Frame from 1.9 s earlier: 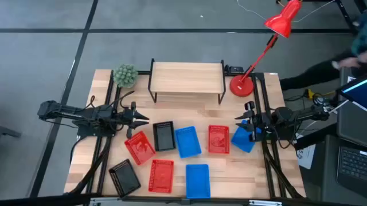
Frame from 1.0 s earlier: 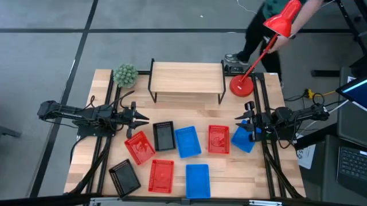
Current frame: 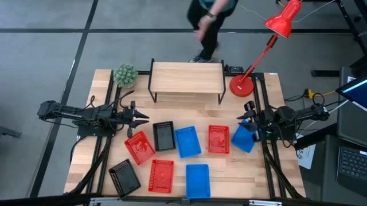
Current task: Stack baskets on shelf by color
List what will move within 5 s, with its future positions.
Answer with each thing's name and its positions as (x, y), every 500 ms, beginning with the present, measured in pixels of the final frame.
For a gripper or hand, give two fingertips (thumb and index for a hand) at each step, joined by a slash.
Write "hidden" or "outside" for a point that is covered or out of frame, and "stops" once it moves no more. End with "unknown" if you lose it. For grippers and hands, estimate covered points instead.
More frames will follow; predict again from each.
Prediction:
blue plastic basket: (245, 136) (245, 136) (245, 136) (245, 136) (236, 118) (224, 94) (212, 71) (213, 73) (214, 75) stops
hand on the right: (197, 31)/(198, 40) (164, 19)/(164, 27) (130, 6)/(130, 14) (115, 28)/(120, 36) (92, 32)/(99, 41) (67, 32)/(77, 41) (42, 32)/(54, 41) outside outside outside outside
robot's right gripper: (239, 123)/(237, 119) (255, 125)/(252, 120) (240, 139)/(241, 135) (237, 150)/(239, 146) (239, 148)/(240, 147) (235, 125)/(235, 125) (208, 87)/(208, 87) (213, 86)/(213, 86) (214, 89)/(214, 89) (211, 89)/(211, 87) (211, 89)/(212, 87)

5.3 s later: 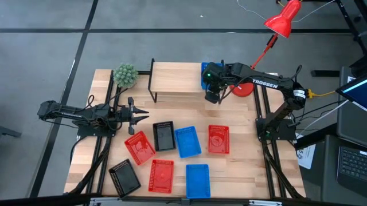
robot's left gripper: (149, 113)/(149, 116) (149, 113)/(149, 116) (149, 113)/(149, 116) (148, 111)/(148, 114) (147, 117)/(146, 120) (154, 128)/(153, 131) (162, 144)/(161, 147) (162, 149)/(161, 151) (161, 149)/(161, 152) (162, 151)/(162, 151) (162, 146)/(162, 146)
robot's right gripper: (211, 89)/(212, 87) (210, 87)/(211, 84) (216, 103)/(217, 101) (216, 144)/(216, 142) (223, 156)/(224, 153) (209, 153)/(209, 150) (202, 153)/(202, 150) (200, 148)/(201, 145) stops

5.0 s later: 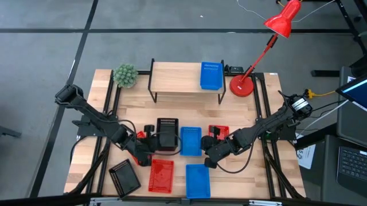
black plastic basket: (167, 133) (165, 130) (165, 125) (166, 117) (167, 107) (166, 90) (169, 83) (168, 75) (166, 74) stops
black plastic basket: (167, 137) (167, 140) (166, 142) (166, 144) stops
robot's left gripper: (162, 146)/(162, 146) (162, 143)/(162, 143) (160, 138)/(160, 138) (163, 124)/(163, 124) (166, 108)/(166, 108) (165, 91)/(165, 91) (171, 85)/(171, 85) (169, 83)/(169, 83) (166, 84)/(166, 84) (166, 83)/(166, 83) (168, 87)/(168, 87)

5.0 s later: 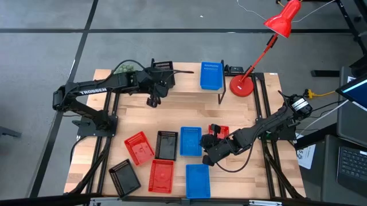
blue plastic basket: (190, 141) (190, 141) (190, 141) (190, 141) (190, 141) (190, 141) (190, 141) (190, 141) (190, 140) (189, 138) (190, 120)
robot's left gripper: (168, 87)/(168, 87) (167, 76)/(167, 76) (184, 84)/(184, 84) (178, 81)/(178, 81) (181, 82)/(181, 82) (153, 110)/(153, 110) (141, 118)/(141, 118) (139, 125)/(139, 125) (143, 135)/(143, 135) (151, 146)/(151, 146) (154, 141)/(154, 141)
robot's right gripper: (199, 144)/(200, 141) (199, 144)/(200, 141) (199, 143)/(199, 140) (199, 143)/(200, 140) (199, 144)/(200, 141) (195, 157)/(194, 154) (189, 160)/(189, 157) (190, 158)/(190, 152) (192, 158)/(191, 152) (192, 153)/(192, 153) (191, 141)/(191, 141)

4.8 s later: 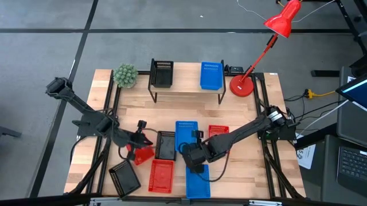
blue plastic basket: (187, 136) (194, 96) (208, 72) (213, 72) stops
robot's left gripper: (153, 143)/(153, 143) (154, 140)/(154, 140) (155, 137)/(155, 137) (156, 135)/(156, 135) stops
robot's right gripper: (189, 150)/(189, 150) (196, 112)/(196, 112) (209, 88)/(209, 88) (214, 85)/(214, 85) (215, 83)/(215, 83) (215, 84)/(216, 81) (214, 84)/(214, 81) (216, 108)/(217, 105) (219, 133)/(220, 130) (218, 150)/(218, 147) (214, 154)/(214, 151)

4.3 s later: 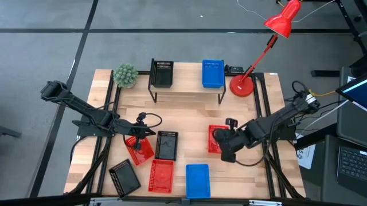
red plastic basket: (218, 139) (218, 139) (218, 139) (218, 139) (218, 139) (218, 139) (215, 136) (205, 126) (190, 101) (186, 86) (187, 75)
robot's right gripper: (220, 143)/(220, 140) (214, 150)/(215, 147) (213, 153)/(213, 150) (217, 155)/(218, 151) (219, 156)/(220, 150) (216, 157)/(217, 152) (210, 150)/(210, 150) (201, 142)/(201, 142) (187, 117)/(187, 117) (182, 90)/(182, 90) (183, 89)/(183, 89)

